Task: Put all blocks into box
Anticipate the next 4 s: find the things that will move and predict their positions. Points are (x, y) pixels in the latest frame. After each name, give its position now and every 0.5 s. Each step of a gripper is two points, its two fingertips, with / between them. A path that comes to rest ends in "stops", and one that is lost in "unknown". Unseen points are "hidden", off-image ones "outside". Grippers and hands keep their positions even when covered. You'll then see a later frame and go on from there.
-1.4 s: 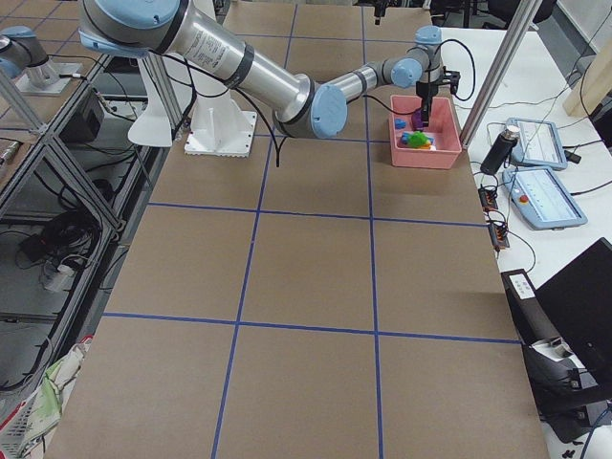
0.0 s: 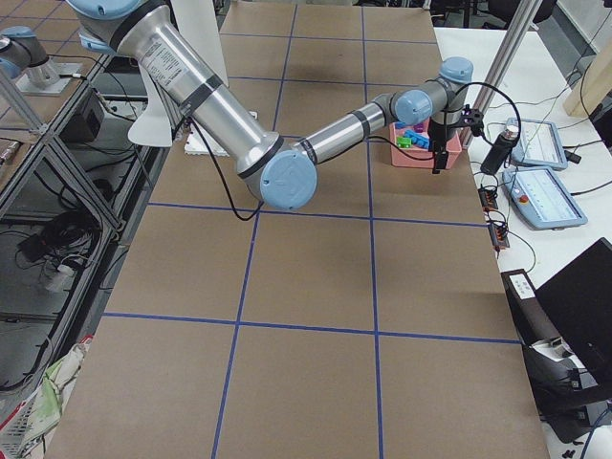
robot's left gripper: outside/(359, 6) outside outside stops
robot's right gripper: (431, 152)/(435, 172) (412, 205)/(419, 230) (370, 245)/(373, 274) (314, 277)/(314, 308) (317, 281)/(317, 313) (323, 285)/(325, 317) (325, 285)/(327, 316) (327, 282)/(328, 314) (329, 281)/(329, 313)

